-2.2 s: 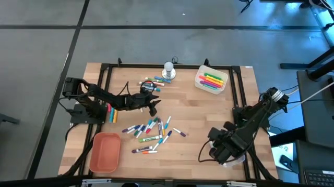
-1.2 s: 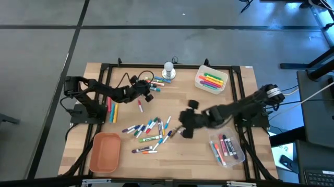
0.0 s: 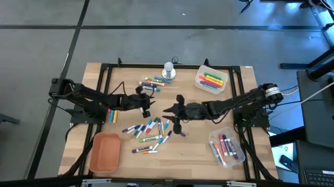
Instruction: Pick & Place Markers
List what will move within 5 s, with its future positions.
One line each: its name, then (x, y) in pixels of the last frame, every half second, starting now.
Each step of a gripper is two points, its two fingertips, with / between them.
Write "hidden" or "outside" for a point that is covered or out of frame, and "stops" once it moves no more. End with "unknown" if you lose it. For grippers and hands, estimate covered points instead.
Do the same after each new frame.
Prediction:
dark purple dry-erase marker: (160, 128) (160, 128) (160, 128) (160, 128) (160, 128) (161, 128) hidden hidden hidden hidden (165, 119)
small yellow-capped marker: (163, 128) (163, 128) (163, 128) (163, 128) hidden hidden hidden hidden (170, 120) (171, 119) (173, 118)
small teal-capped marker: (168, 123) (168, 123) (168, 123) (168, 123) (168, 123) (168, 123) (169, 121) (170, 119) (171, 118) stops
robot's left gripper: (154, 98)/(155, 102) (153, 110)/(154, 113) (164, 115)/(163, 119) (171, 126)/(170, 130) (161, 127)/(159, 130) (161, 126)/(160, 129) (163, 118)/(162, 122) (164, 118)/(163, 122) (162, 119)/(161, 123) (164, 118)/(163, 121) (165, 119)/(165, 122)
robot's right gripper: (163, 117)/(163, 112) (168, 114)/(170, 110) (183, 114)/(185, 110) (183, 114)/(185, 110) (184, 117)/(186, 113) stops

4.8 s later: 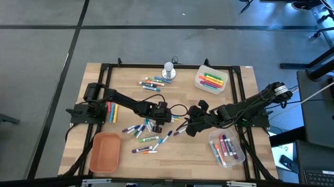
dark purple dry-erase marker: (165, 119) (165, 119) (167, 113) (166, 105) (169, 106) (170, 109) (170, 110) (170, 111) (171, 112) hidden hidden
robot's left gripper: (165, 119)/(165, 121) (166, 118)/(165, 122) (167, 114)/(167, 116) (167, 100)/(168, 102) (171, 104)/(172, 106) (172, 107)/(173, 109) (172, 109)/(173, 111) (172, 110)/(173, 113) (172, 111)/(172, 114) (170, 110)/(170, 115) (168, 107)/(169, 112)
robot's right gripper: (185, 118)/(187, 114) (186, 120)/(188, 116) (185, 109)/(188, 106) (177, 108)/(180, 103) (174, 109)/(176, 104) (172, 109)/(173, 105) (172, 110)/(173, 106) (169, 112)/(170, 108) (165, 112)/(165, 111) (176, 117)/(176, 115) (216, 136)/(217, 134)

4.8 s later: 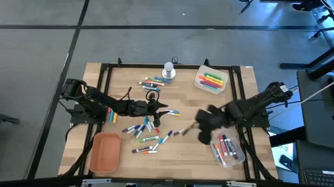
teal dry-erase marker: (151, 88) (151, 88) (151, 88) (151, 88) (151, 89) (162, 95) (170, 100) (170, 102) (170, 102) hidden hidden
robot's left gripper: (168, 107)/(170, 111) (167, 107)/(168, 111) (160, 96)/(161, 99) (151, 85)/(152, 90) (152, 90)/(153, 94) (161, 92)/(162, 93) (173, 98)/(173, 99) (172, 98)/(173, 100) (172, 99)/(173, 101) (173, 101)/(174, 104) (173, 104)/(174, 108)
robot's right gripper: (199, 129)/(200, 127) (224, 147)/(226, 144) (213, 147)/(215, 142) (202, 134)/(205, 130) (204, 139)/(207, 134) (195, 130)/(198, 126) (184, 119)/(187, 114) (171, 114)/(173, 107) (165, 108)/(168, 102) (165, 109)/(166, 107) (187, 119)/(188, 117)

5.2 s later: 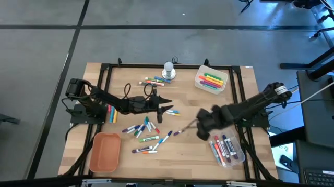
dark green dry-erase marker: (148, 85) (148, 85) (148, 85) (148, 85) (148, 85) (148, 85) (148, 86) (151, 90) (156, 95) (168, 104) (177, 113)
robot's left gripper: (172, 101)/(173, 105) (172, 104)/(173, 108) (167, 94)/(168, 98) (149, 82)/(151, 86) (145, 83)/(146, 87) (145, 82)/(145, 87) (144, 83)/(144, 87) (146, 90)/(146, 93) (150, 96)/(151, 97) (171, 108)/(172, 110) (178, 112)/(178, 114)
robot's right gripper: (203, 125)/(204, 123) (227, 147)/(230, 144) (219, 151)/(223, 146) (211, 148)/(214, 142) (211, 148)/(214, 142) (210, 147)/(213, 141) (210, 146)/(212, 141) (209, 145)/(211, 140) (192, 134)/(195, 128) (185, 122)/(189, 118) (179, 118)/(182, 113)

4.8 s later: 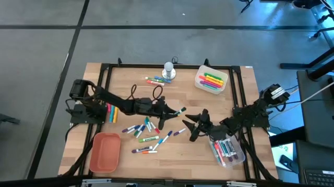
dark green dry-erase marker: (178, 112) (176, 113) (180, 116) (182, 118) hidden (223, 144) hidden hidden hidden hidden hidden
pink dry-erase marker: (156, 83) (156, 83) (156, 83) (156, 83) (156, 83) (156, 83) (156, 83) (156, 83) (155, 84) (155, 86) (169, 99)
robot's left gripper: (178, 113)/(178, 115) (178, 115)/(178, 117) (178, 117)/(178, 119) (175, 113)/(175, 118) (166, 100)/(166, 105) (161, 93)/(162, 96) (157, 89)/(157, 92) (153, 82)/(153, 85) (152, 83)/(152, 87) (152, 89)/(152, 90) (166, 101)/(167, 102)
robot's right gripper: (183, 121)/(186, 116) (177, 112)/(180, 108) (175, 115)/(176, 112) (187, 118)/(188, 116) (224, 143)/(225, 141) (225, 148)/(230, 144) (208, 143)/(212, 137) (207, 143)/(211, 136) (207, 143)/(211, 136) (206, 141)/(210, 134) (189, 131)/(194, 125)

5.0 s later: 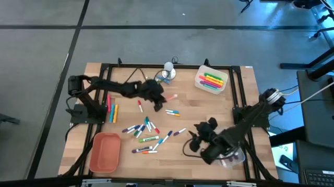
pink dry-erase marker: (169, 99) (177, 110) (177, 109) (177, 107) (178, 106) (178, 107) (178, 108) (183, 111) (194, 117) (212, 131) (231, 148)
robot's left gripper: (166, 101)/(167, 102) (175, 112)/(175, 114) (175, 112)/(175, 114) (175, 110)/(175, 112) (176, 108)/(176, 110) (176, 110)/(176, 112) (176, 110)/(176, 112) (176, 114)/(176, 118) (174, 115)/(174, 120) (169, 103)/(171, 109) (167, 102)/(169, 107)
robot's right gripper: (189, 131)/(194, 125) (184, 123)/(190, 117) (183, 157)/(181, 150) (185, 122)/(185, 118) (182, 110)/(183, 107) (177, 110)/(178, 106) (176, 108)/(177, 105) (175, 110)/(175, 108) (179, 113)/(180, 111) (211, 129)/(212, 127) (230, 147)/(232, 145)

